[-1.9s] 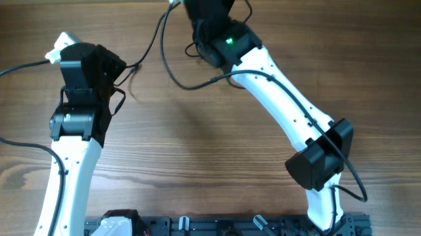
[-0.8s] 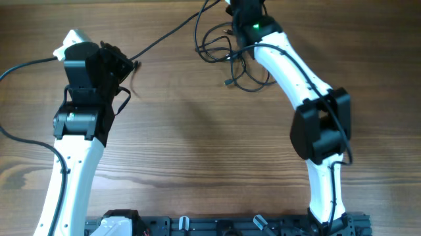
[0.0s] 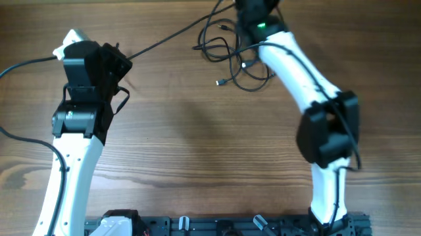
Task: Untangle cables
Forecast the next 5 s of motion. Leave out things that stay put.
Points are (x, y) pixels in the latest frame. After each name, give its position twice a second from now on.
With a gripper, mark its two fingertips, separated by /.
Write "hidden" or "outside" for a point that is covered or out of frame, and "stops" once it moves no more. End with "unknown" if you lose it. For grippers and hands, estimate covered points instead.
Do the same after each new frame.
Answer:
thick black cable: (191, 33) (197, 59) (182, 85) (178, 93) (177, 92) (180, 92) (184, 92) (184, 92) (184, 92) (186, 92) (196, 90)
robot's left gripper: (115, 51)/(116, 51) (138, 52)/(138, 52) (162, 82)/(162, 82) (146, 116)/(168, 95) (104, 100)/(125, 76) (91, 109)/(110, 83) (98, 114)/(117, 90) (95, 108)/(114, 84) stops
robot's right gripper: outside (232, 42)/(232, 42) (190, 70)/(191, 70) (190, 79)/(190, 79) (203, 81)/(204, 81) (233, 86)/(235, 85) (183, 90)/(193, 83) (184, 89)/(186, 75) (181, 95)/(183, 81) (179, 99)/(181, 89) (185, 96)/(185, 96)

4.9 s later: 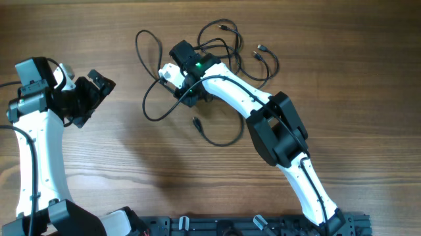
thick black cable: (191, 92) (218, 82) (260, 73) (311, 65) (358, 57) (385, 56) (388, 59) stops
robot's left gripper: (95, 108)/(114, 84) (94, 107)/(114, 84) (94, 105)/(113, 82) (93, 105)/(113, 81) (93, 104)/(113, 81) (93, 104)/(113, 80) (93, 103)/(113, 80) (93, 103)/(113, 80) (93, 103)/(113, 80) (103, 93)/(126, 78) (107, 106)/(137, 89)
robot's right gripper: (183, 97)/(183, 96) (199, 58)/(199, 58) (309, 6)/(309, 6) outside outside outside (361, 17)/(395, 29) (249, 16)/(280, 1) (247, 20)/(279, 7) (251, 14)/(284, 2) (226, 34)/(250, 16)

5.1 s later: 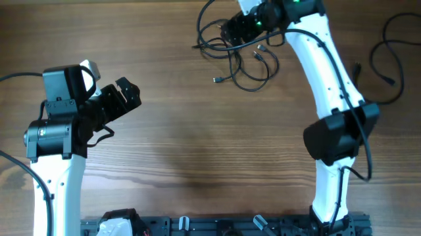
black cable with silver plug: (237, 58) (237, 58) (237, 58) (237, 58) (227, 56) (215, 50) (225, 52) (247, 59) (248, 60) (243, 59) (243, 59)
thin black cable: (234, 54) (234, 54) (234, 54) (234, 54) (220, 63) (203, 53) (204, 61) (218, 77) (220, 82) (218, 86) (217, 95)
robot's left gripper: (107, 106)/(137, 89) (107, 106)/(137, 89) (107, 106)/(137, 89) (108, 106)/(138, 89) (108, 105)/(138, 88) (108, 103)/(137, 86) (107, 101)/(137, 84) (107, 101)/(137, 84) (108, 101)/(137, 84) (138, 97)/(167, 85) (199, 75)/(220, 72)
robot's right gripper: (222, 35)/(244, 17) (212, 45)/(229, 28) (211, 51)/(223, 34) (209, 48)/(218, 37) (213, 43)/(214, 43) outside (237, 3)/(238, 2) (285, 5)/(285, 5) outside outside outside

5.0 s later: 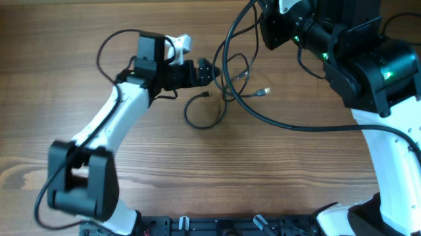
black cable with silver plug: (243, 59) (243, 59) (244, 59) (246, 60) (251, 63) (282, 60) (332, 54) (357, 59) (364, 69) (369, 83) (375, 87)
thin black cable: (217, 95) (217, 95) (217, 95) (208, 97) (186, 101) (178, 103) (178, 103) (178, 104) (178, 104) (178, 104) (183, 110)
robot's left gripper: (199, 75)/(220, 72) (233, 87)/(248, 90) (245, 93)/(260, 99) (243, 92)/(243, 92) (191, 65)/(191, 65) (188, 72)/(189, 72) (188, 76)/(188, 76) (188, 76)/(188, 76) (188, 76)/(188, 76) (188, 77)/(188, 77) (192, 80)/(192, 80)
robot's right gripper: outside outside outside (257, 1)/(257, 1) (265, 8)/(265, 8) outside outside (403, 5)/(410, 9) (368, 42)/(399, 60) (366, 74)/(401, 90) (274, 47)/(306, 47)

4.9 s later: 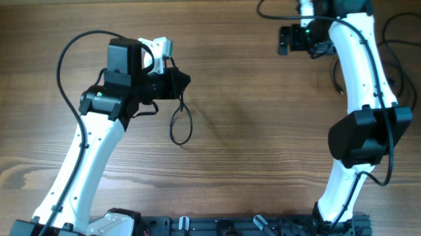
thin black cable: (180, 106) (196, 125) (197, 124) (197, 123) (197, 123) (197, 123) (197, 123) (207, 114) (301, 57) (342, 59) (366, 78)
robot's left gripper: (189, 78)/(189, 78) (205, 99)/(224, 96) (160, 74)/(187, 61) (101, 83)/(122, 59) stops
robot's right gripper: (279, 50)/(311, 50) (276, 44)/(307, 44) (258, 42)/(284, 42) (200, 77)/(219, 71) (185, 106)/(201, 99) (184, 111)/(199, 107) (189, 115)/(197, 113) (198, 104)/(199, 104) (314, 4)/(314, 4) (400, 15)/(400, 15) (399, 26)/(420, 47)

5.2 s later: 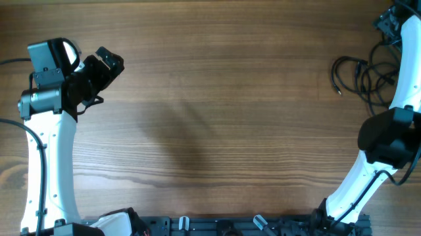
robot's right gripper: (389, 29)/(416, 53) (302, 21)/(339, 23) (263, 29)/(301, 20) (264, 34)/(303, 29) (279, 52)/(321, 43) (291, 40)/(338, 21) (294, 91)/(338, 75) (293, 121)/(333, 108) (286, 128)/(322, 116) stops

